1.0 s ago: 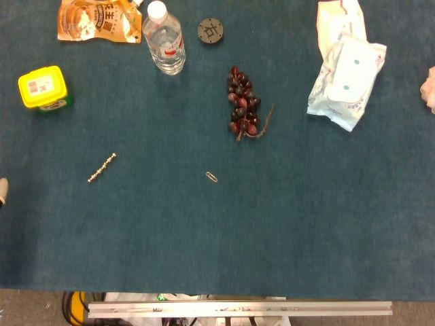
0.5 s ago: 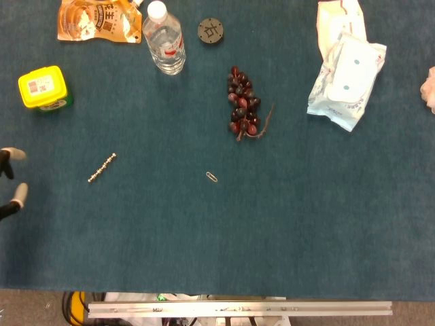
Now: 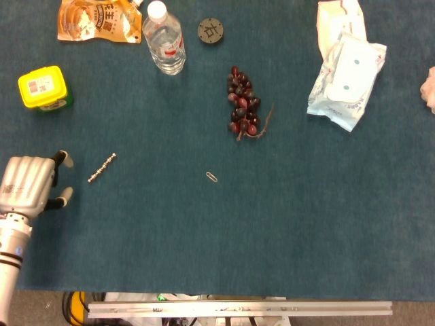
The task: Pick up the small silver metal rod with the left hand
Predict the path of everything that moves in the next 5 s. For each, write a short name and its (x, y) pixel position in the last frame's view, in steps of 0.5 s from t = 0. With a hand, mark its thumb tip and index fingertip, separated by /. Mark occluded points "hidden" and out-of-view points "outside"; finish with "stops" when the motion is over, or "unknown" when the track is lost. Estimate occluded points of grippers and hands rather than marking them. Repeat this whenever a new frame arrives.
small silver metal rod: (102, 168) (102, 168) (102, 168) (102, 166) (107, 159) (107, 159) (107, 159) (107, 159) (106, 160) (108, 158) (111, 156)
left robot hand: (70, 190)/(71, 165) (84, 187)/(84, 162) (93, 183)/(94, 157) (90, 174)/(90, 147) (94, 159)/(94, 132) (101, 164)/(100, 144) (101, 162)/(101, 149) (101, 160)/(100, 152) (100, 162)/(99, 155) (102, 162)/(100, 155) (104, 161)/(102, 155)

